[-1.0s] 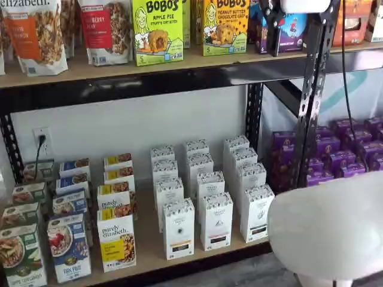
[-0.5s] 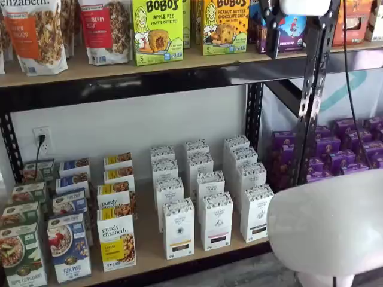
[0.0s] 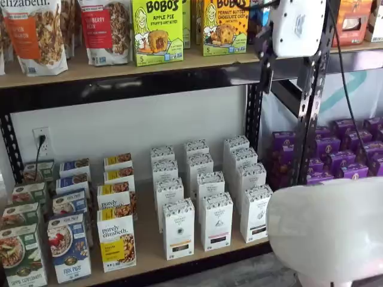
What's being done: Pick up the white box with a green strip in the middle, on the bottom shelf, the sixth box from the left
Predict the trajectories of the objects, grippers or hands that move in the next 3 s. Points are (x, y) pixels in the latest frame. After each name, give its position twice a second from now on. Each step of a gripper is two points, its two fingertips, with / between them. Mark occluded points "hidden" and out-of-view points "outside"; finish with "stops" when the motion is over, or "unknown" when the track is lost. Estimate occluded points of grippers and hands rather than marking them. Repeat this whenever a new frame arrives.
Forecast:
gripper: (266, 89)/(300, 88) (256, 136)/(287, 133) (250, 168)/(279, 164) (245, 189)/(272, 183) (240, 195)/(266, 189) (241, 203)/(264, 198) (241, 208)/(263, 203)

